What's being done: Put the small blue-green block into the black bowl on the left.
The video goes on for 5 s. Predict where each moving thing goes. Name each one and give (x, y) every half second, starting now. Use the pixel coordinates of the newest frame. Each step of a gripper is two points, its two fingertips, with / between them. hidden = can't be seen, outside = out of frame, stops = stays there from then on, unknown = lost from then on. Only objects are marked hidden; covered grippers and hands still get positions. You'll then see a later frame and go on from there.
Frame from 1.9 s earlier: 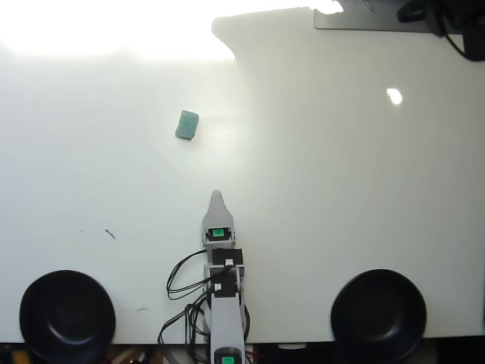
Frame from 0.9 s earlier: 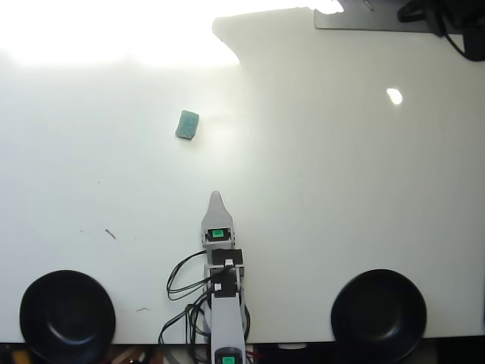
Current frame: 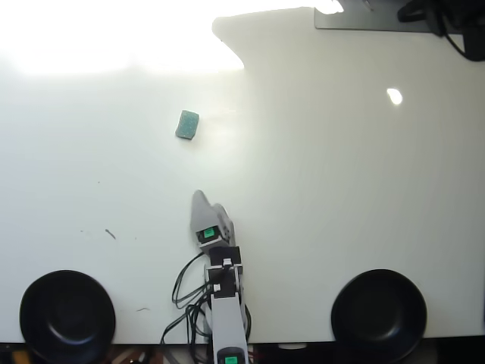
small blue-green block: (187, 124) (187, 124) (187, 124) (175, 130) (163, 135) (144, 155) (96, 235) (68, 298) (75, 324) (79, 330) (76, 329)
gripper: (200, 181)/(212, 200) (175, 159)/(199, 173) (176, 125)/(202, 141) (173, 119)/(194, 129) (177, 120)/(190, 125) (127, 156)/(141, 155) (67, 238)/(80, 228) (60, 325)/(68, 311) (65, 339)/(72, 324) (50, 339)/(72, 305) (79, 218)/(107, 217)

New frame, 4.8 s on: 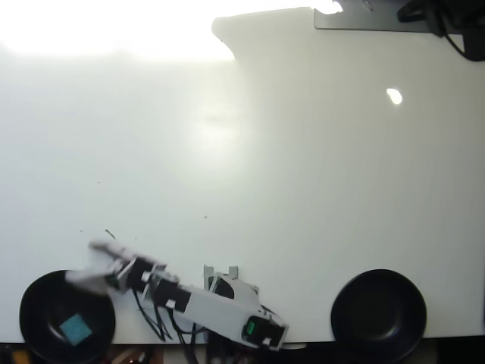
gripper: (50, 264)/(80, 248) (150, 176)/(166, 194) (216, 177)/(215, 200) (216, 181)/(215, 204) stops

